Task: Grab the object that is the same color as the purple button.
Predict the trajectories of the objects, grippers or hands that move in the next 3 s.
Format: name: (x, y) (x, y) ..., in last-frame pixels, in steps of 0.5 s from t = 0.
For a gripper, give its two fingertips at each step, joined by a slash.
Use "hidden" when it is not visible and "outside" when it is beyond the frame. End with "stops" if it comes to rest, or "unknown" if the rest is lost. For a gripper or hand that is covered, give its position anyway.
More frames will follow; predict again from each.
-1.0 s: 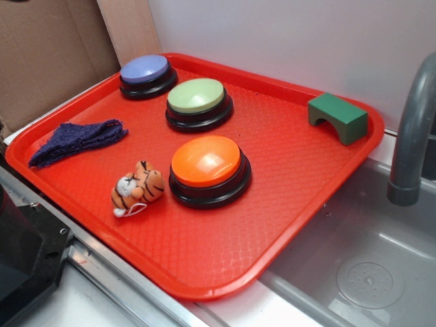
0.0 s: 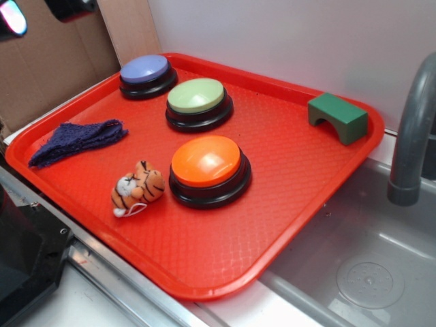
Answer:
dark purple cloth: (78, 141) (78, 141) (78, 141) (77, 141) (76, 144) (84, 126) (96, 65)
robot's right gripper: (29, 40)/(83, 20) (62, 85)/(108, 53) (84, 130)/(115, 100) (95, 158)/(121, 130) (97, 156)/(116, 135) (102, 142)/(117, 131) (111, 74)/(127, 66)

